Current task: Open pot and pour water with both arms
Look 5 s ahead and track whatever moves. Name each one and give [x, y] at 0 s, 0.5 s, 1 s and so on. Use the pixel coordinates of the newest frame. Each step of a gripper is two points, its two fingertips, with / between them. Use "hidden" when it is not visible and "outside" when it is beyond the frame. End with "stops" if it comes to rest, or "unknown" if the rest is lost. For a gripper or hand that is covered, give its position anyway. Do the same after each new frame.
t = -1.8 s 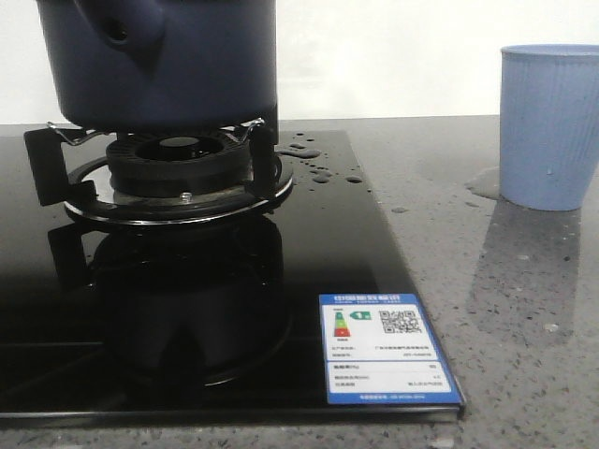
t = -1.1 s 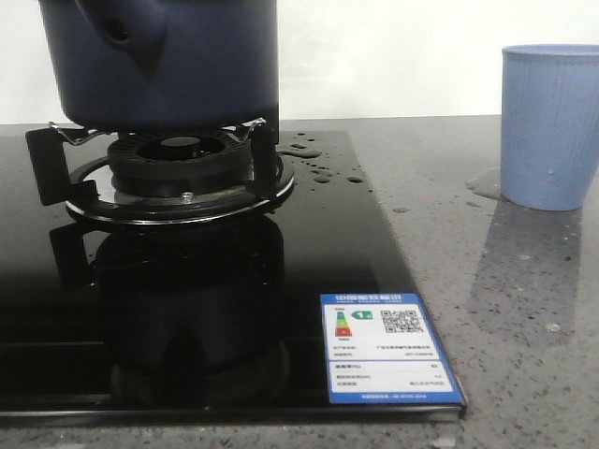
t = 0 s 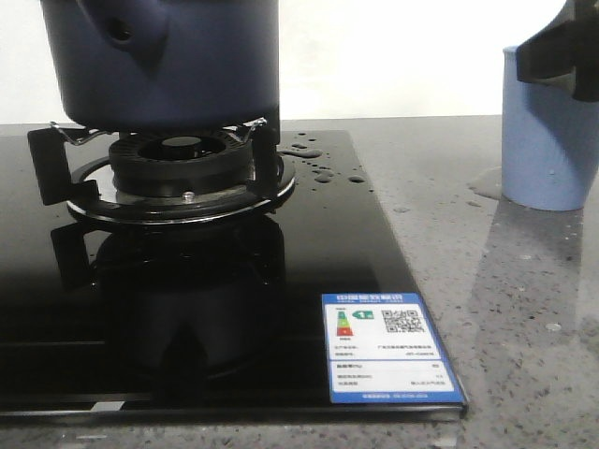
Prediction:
light blue ribbed cup: [551, 126] [553, 124] [553, 124] [487, 41] hidden hidden hidden hidden hidden hidden hidden
right gripper: [520, 65]/[573, 58] [507, 123]/[558, 109] [476, 114]/[528, 103] outside outside outside outside outside outside outside outside

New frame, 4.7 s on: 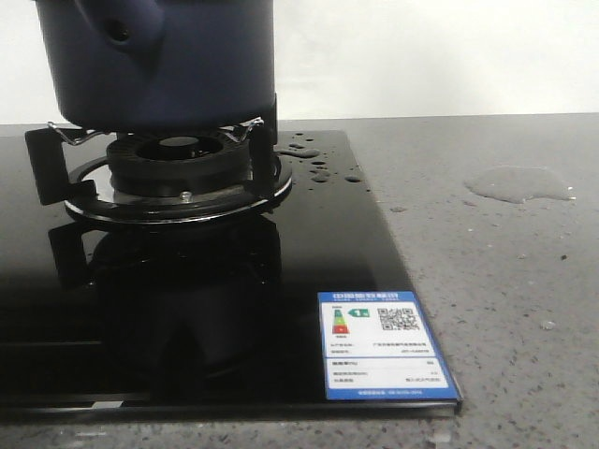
light blue ribbed cup: hidden hidden hidden [539, 59] [533, 63] [534, 112] [535, 128] stops
right gripper: outside outside outside [472, 59]/[520, 50] [457, 54]/[507, 48] [454, 106]/[503, 94] outside outside outside outside outside

